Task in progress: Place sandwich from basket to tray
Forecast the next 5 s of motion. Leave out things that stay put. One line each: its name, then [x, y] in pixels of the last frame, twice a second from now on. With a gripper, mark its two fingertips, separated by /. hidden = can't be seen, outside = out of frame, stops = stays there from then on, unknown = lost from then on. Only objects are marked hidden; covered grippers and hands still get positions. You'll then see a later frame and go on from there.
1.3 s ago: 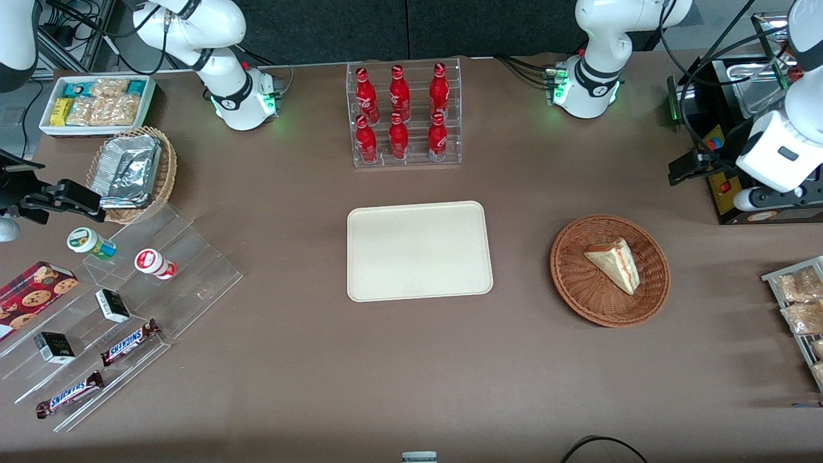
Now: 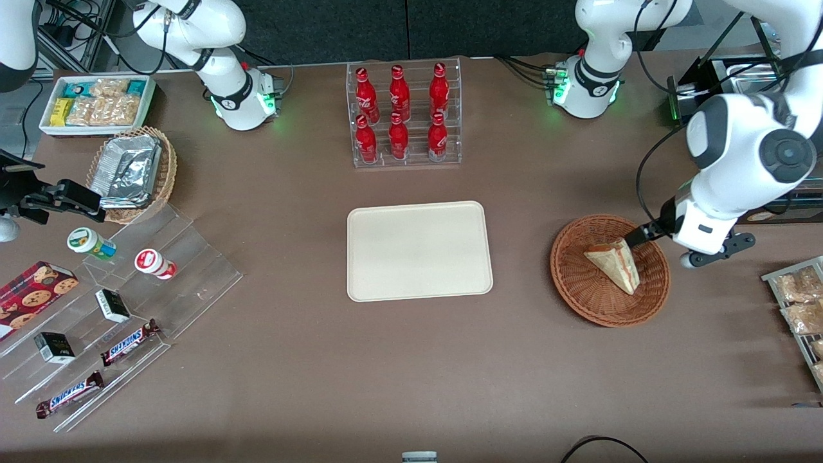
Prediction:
triangular sandwich: [615, 264] [615, 264] [615, 264] [615, 264] [615, 262] [582, 257] [509, 253] [455, 251] [422, 251] [416, 250] [415, 250]
gripper: [631, 243]/[667, 229] [622, 262]/[648, 238] [613, 267]/[633, 242] [608, 263]/[620, 246] [612, 255]/[618, 247] [578, 243]/[583, 240] [501, 235]/[507, 232] [444, 235]/[450, 234] [421, 237]/[427, 236] [415, 236]/[421, 235] [403, 239]/[431, 235]

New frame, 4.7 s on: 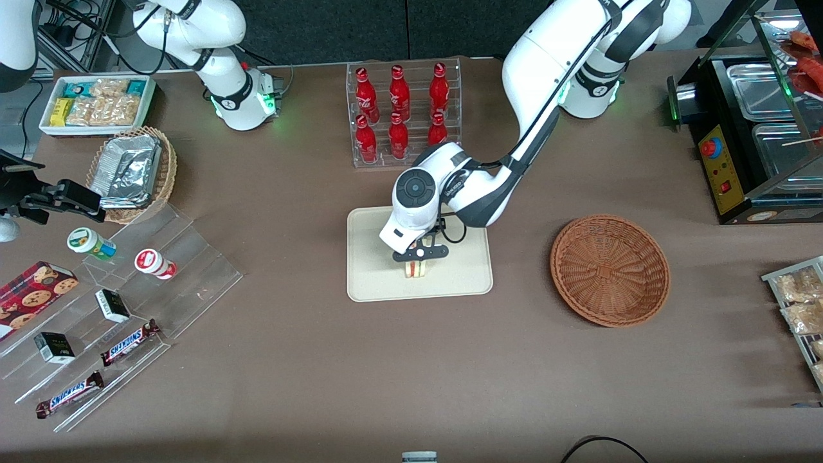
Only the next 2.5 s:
gripper: [412, 237]/[424, 235] [400, 242]/[433, 238] [424, 248]/[461, 248] [493, 267]/[533, 267] [568, 265]/[611, 267] [614, 238]/[660, 240]

